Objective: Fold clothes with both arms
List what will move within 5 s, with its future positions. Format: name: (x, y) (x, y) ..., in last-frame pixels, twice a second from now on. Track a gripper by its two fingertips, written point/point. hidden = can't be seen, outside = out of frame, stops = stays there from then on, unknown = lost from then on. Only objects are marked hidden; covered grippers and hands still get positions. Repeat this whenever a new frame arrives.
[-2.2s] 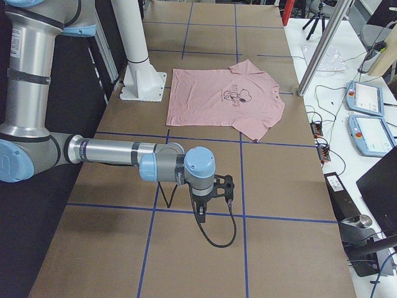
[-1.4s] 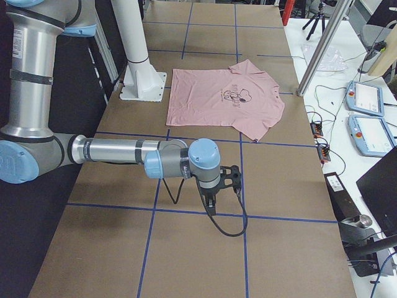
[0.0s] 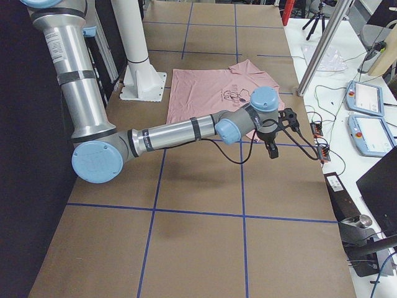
robot's left gripper: outside outside outside outside outside outside outside outside outside outside (251, 7)/(245, 12)
robot's right gripper: (267, 133)/(274, 150) (268, 120)/(272, 134) (262, 126)/(264, 138) (258, 131)/(260, 141) (256, 135)/(257, 145) (256, 138)/(257, 141) (257, 133)/(257, 133) (256, 110)/(256, 110) (253, 102)/(253, 102) (257, 93)/(257, 101) (268, 98)/(273, 111)

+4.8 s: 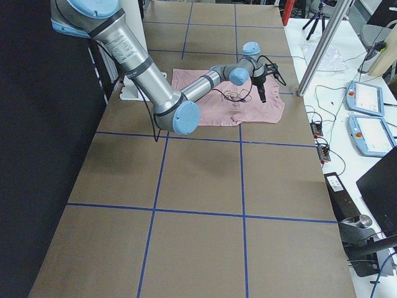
robot's left gripper: outside/(247, 2) (249, 20)/(246, 25) (247, 44)/(247, 47) (248, 55)/(249, 59) (248, 58)/(249, 62) (248, 60)/(248, 63) (248, 61)/(248, 63) (247, 62)/(247, 63) (247, 62)/(247, 62) (248, 59)/(248, 59) (248, 66)/(248, 67)
robot's right gripper: (263, 93)/(266, 104) (272, 114)/(278, 128) (271, 134)/(279, 151) (270, 136)/(279, 153) stops

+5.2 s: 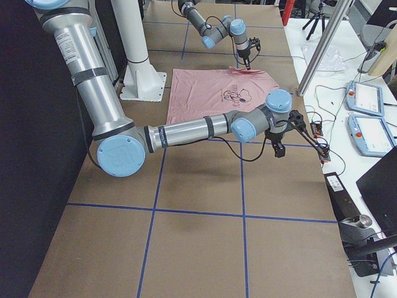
robot's left gripper: (249, 72)/(249, 72) (250, 76)/(250, 76) (247, 69)/(248, 75) (232, 60)/(232, 67) (207, 60)/(205, 65) (184, 66)/(183, 71) (174, 70)/(173, 74) stops
robot's right gripper: (269, 138)/(277, 155) (269, 138)/(277, 155) (266, 129)/(272, 146) (237, 108)/(239, 124) (202, 98)/(200, 112) (180, 98)/(177, 111) (174, 99)/(171, 112) stops

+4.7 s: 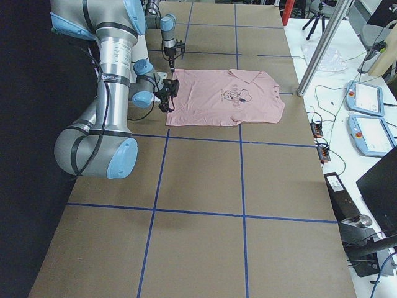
pink T-shirt: (224, 98) (224, 98) (224, 98) (224, 98) (224, 98) (224, 98) (224, 98) (223, 97) (218, 92) (215, 89) (222, 92)
robot's left gripper: (173, 73)/(173, 73) (174, 73)/(174, 73) (175, 73)/(175, 73) (176, 72)/(176, 72) (176, 72)/(176, 72) (176, 72)/(176, 72) (176, 72)/(176, 72) (176, 67)/(176, 67) (171, 44)/(171, 44) (176, 37)/(176, 37) (200, 41)/(200, 41)
robot's right gripper: (174, 98)/(171, 112) (174, 103)/(171, 116) (174, 115)/(171, 124) (174, 119)/(171, 126) (173, 119)/(171, 126) (171, 120)/(169, 127) (170, 123)/(170, 123) (170, 119)/(170, 119) (164, 91)/(164, 91) (168, 76)/(168, 77) (195, 77)/(195, 77)

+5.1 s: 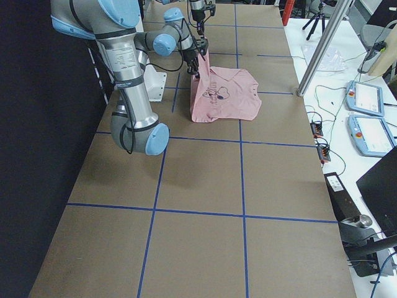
pink T-shirt: (223, 92) (226, 92) (229, 93) stops
robot's left gripper: (203, 42)/(203, 42) (220, 45)/(220, 45) (237, 51)/(237, 51) (247, 60)/(246, 61) (250, 52)/(248, 60) (230, 52)/(228, 58) (211, 63)/(210, 68) (208, 66)/(207, 70) (206, 68)/(206, 71) (204, 70)/(204, 70) (209, 66)/(209, 66)
robot's right gripper: (198, 78)/(198, 78) (223, 88)/(223, 88) (244, 97)/(244, 97) (257, 112)/(257, 115) (259, 108)/(259, 118) (257, 103)/(258, 114) (256, 101)/(257, 112) stops

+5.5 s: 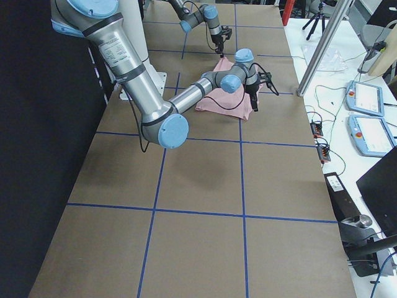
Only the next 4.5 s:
pink T-shirt: (228, 90) (242, 79) (248, 76) stops
robot's left gripper: (231, 55)/(231, 55) (262, 53)/(262, 53) (273, 51)/(272, 53) (272, 44)/(269, 52) (271, 42)/(268, 51) stops
robot's right gripper: (255, 100)/(256, 111) (255, 99)/(256, 111) (255, 96)/(255, 108) (247, 87)/(244, 97) (233, 86)/(229, 94) (226, 86)/(223, 92) (224, 88)/(221, 94) (223, 89)/(220, 95) (223, 90)/(220, 96) (223, 92)/(222, 94)

